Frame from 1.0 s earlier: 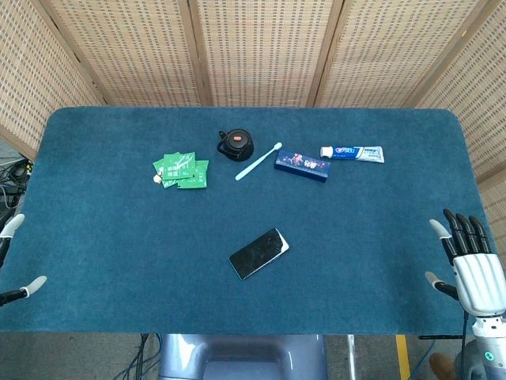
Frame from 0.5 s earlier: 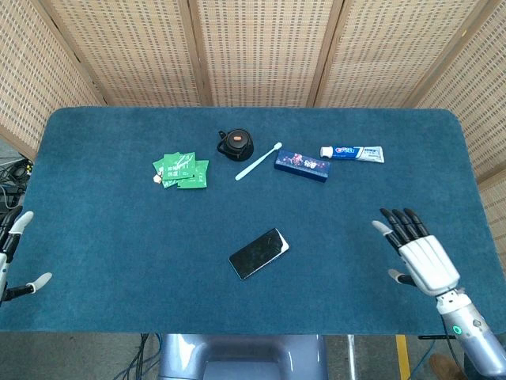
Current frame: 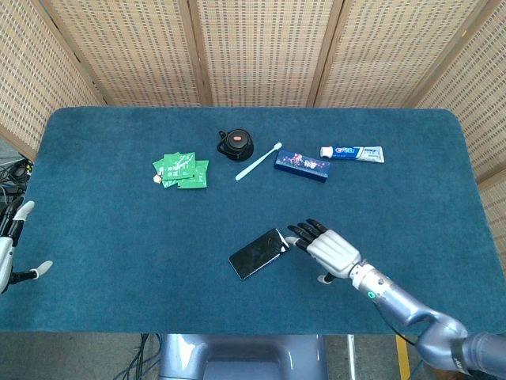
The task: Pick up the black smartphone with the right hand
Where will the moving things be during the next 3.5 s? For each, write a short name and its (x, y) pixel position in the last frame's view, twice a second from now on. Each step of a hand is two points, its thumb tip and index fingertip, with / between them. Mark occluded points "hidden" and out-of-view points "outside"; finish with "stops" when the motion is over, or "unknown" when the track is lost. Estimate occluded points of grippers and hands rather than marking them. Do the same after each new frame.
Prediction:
black smartphone: (259, 253) (259, 253) (259, 253) (259, 253) (259, 256) (253, 255) (253, 242) (281, 222)
left robot hand: (51, 263)/(32, 203) (47, 260)/(27, 200) (45, 260)/(23, 199) stops
right robot hand: (319, 279)/(286, 239) (285, 280)/(253, 245) (266, 279)/(232, 246) (263, 280)/(230, 249) (257, 280)/(232, 253) (249, 276)/(229, 249) (250, 258)/(235, 228) (281, 231)/(276, 200)

